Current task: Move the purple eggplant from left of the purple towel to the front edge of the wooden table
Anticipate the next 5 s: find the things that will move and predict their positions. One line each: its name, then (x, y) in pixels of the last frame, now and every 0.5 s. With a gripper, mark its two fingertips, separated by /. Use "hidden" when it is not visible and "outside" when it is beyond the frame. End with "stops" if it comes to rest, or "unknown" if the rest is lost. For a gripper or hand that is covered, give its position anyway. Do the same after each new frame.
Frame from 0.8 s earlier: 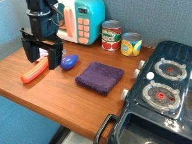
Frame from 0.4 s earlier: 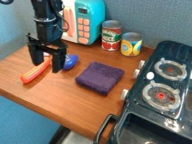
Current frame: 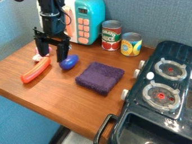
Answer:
purple toy eggplant: (69, 62) (69, 62) (69, 62) (69, 62) (69, 63) (68, 57) (76, 77) (75, 95) (75, 107) (75, 106) (74, 104)
black robot gripper: (44, 55)/(60, 61) (51, 56)/(66, 62) (58, 59)/(71, 65) (61, 65)/(75, 70) (61, 67)/(74, 72) (60, 62)/(75, 67) (69, 81)/(84, 89) (68, 99)/(82, 108) (67, 110)/(81, 120) (67, 110)/(80, 120) (65, 106)/(79, 117)

